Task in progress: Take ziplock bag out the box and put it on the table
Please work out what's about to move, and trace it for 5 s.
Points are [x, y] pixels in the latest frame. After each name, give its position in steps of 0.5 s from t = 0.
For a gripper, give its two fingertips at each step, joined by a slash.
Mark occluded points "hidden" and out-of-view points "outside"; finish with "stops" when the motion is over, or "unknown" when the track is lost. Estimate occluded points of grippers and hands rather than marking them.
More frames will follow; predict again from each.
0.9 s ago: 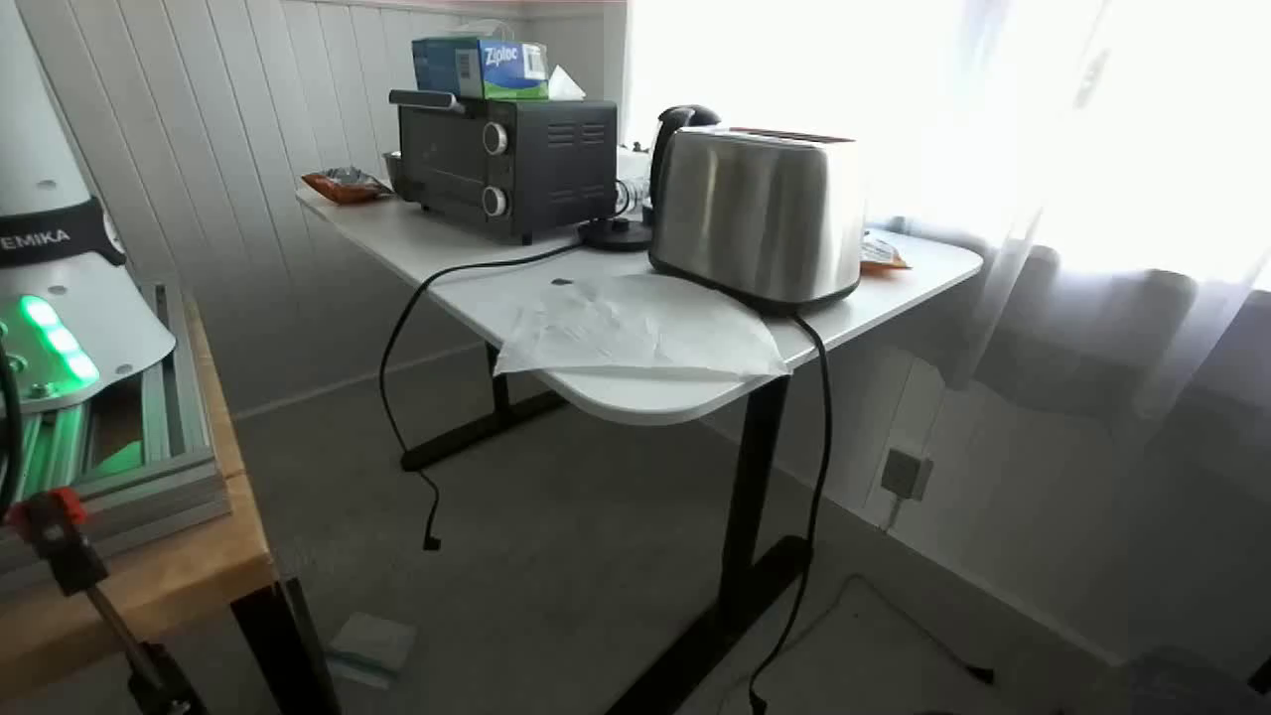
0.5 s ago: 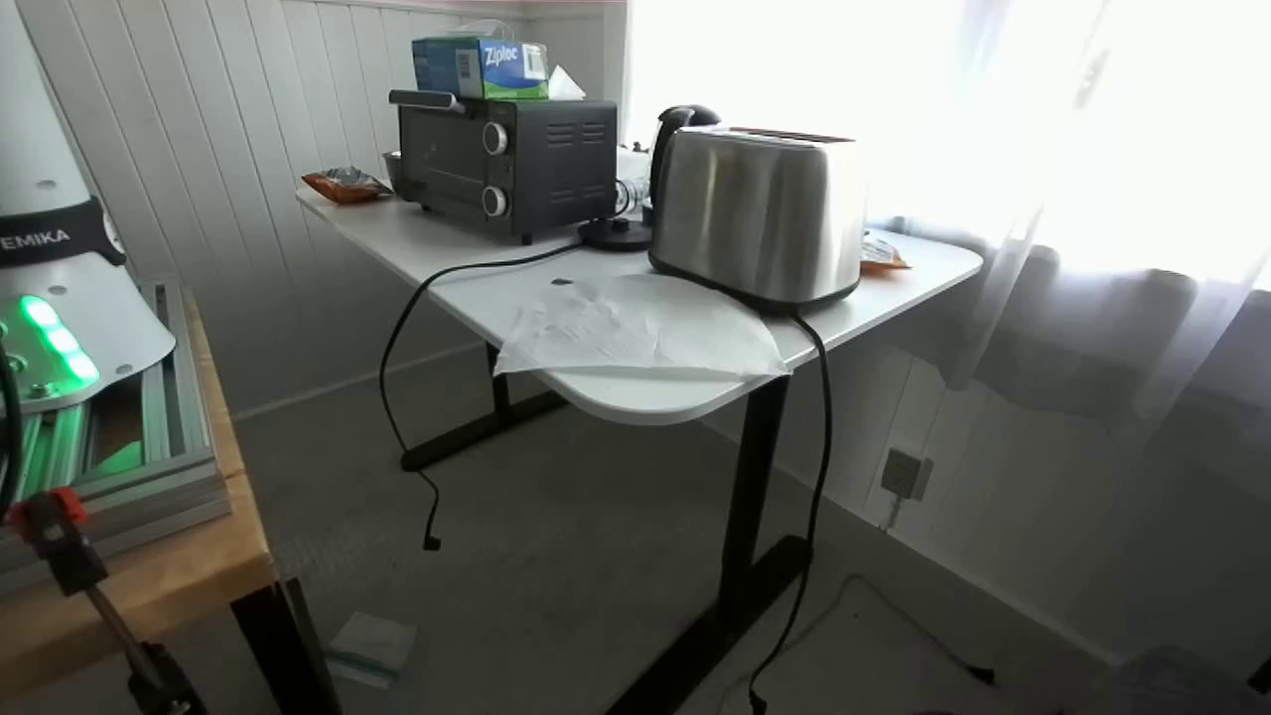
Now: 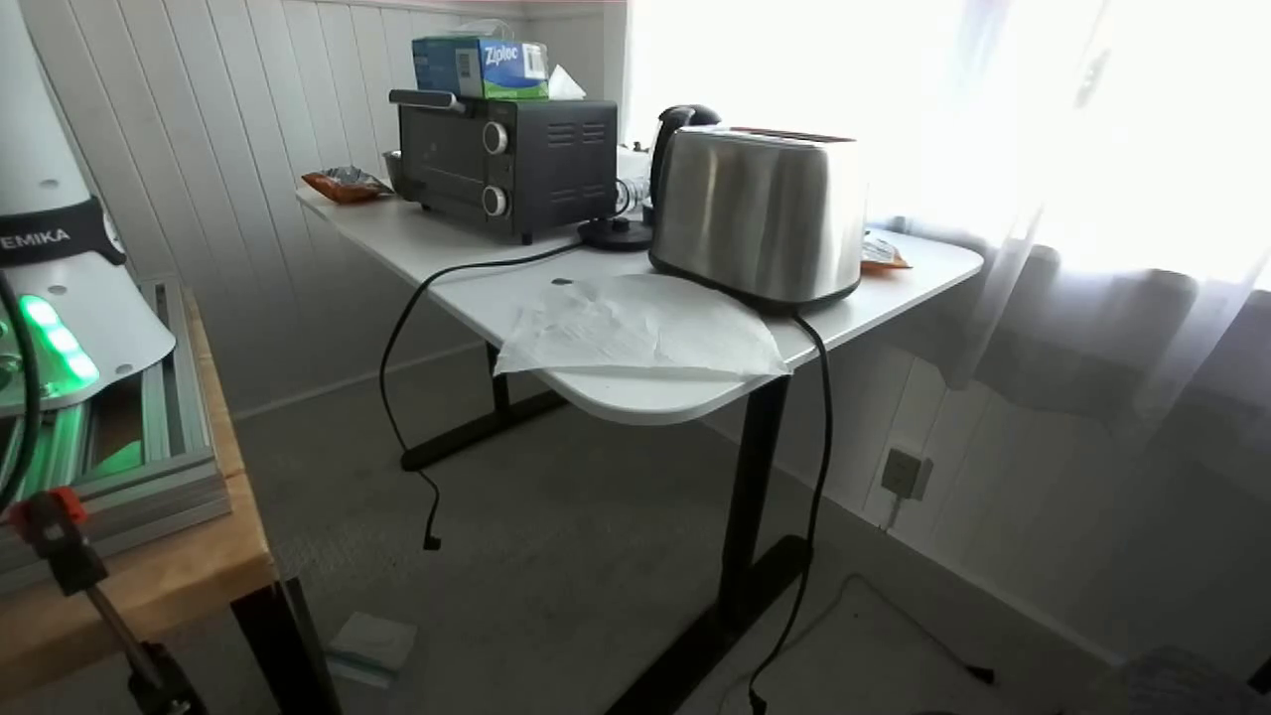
clear ziplock bag: [477, 42] [477, 42] [477, 42] [477, 42] [477, 42] [477, 42] [477, 42] [482, 37] [496, 18] [543, 6] [535, 5]
robot gripper: outside outside outside outside [415, 24]/[471, 18] [434, 36]/[462, 26] [447, 38]/[453, 36] [453, 30]/[459, 28] outside outside outside

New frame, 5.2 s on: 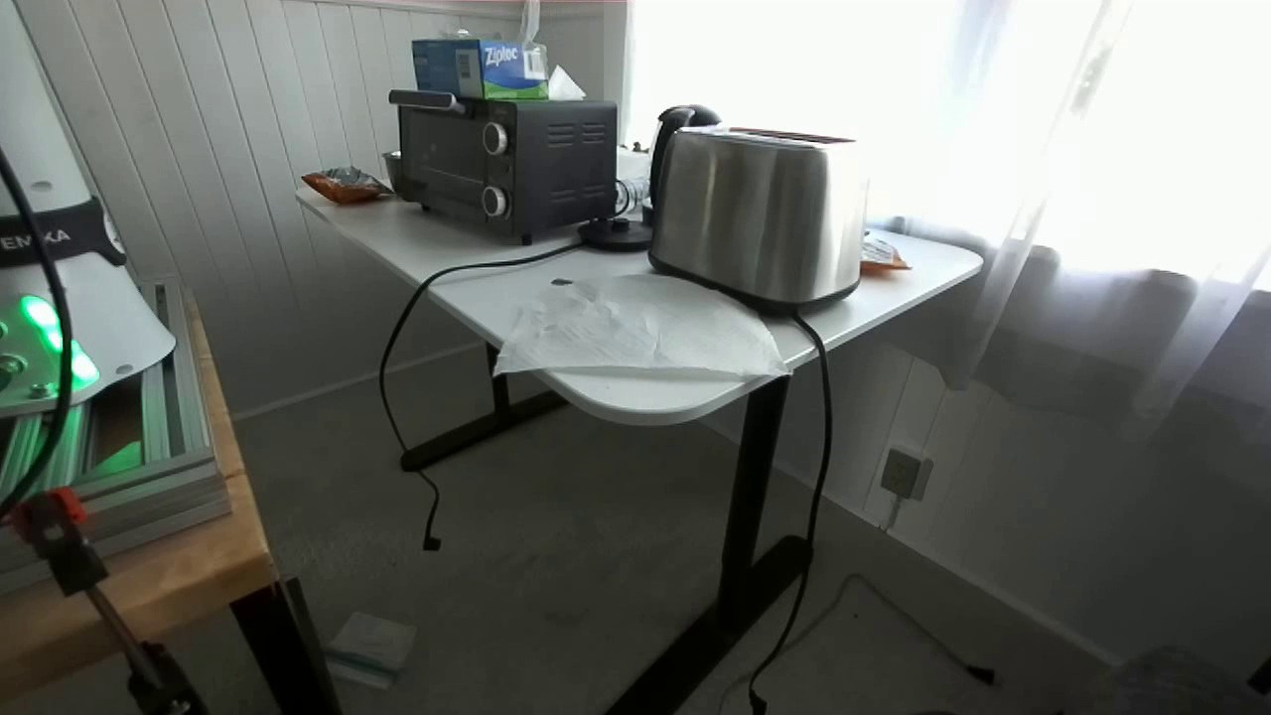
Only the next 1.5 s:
clear ziplock bag: [526, 6] [518, 119] [515, 206] [521, 253]

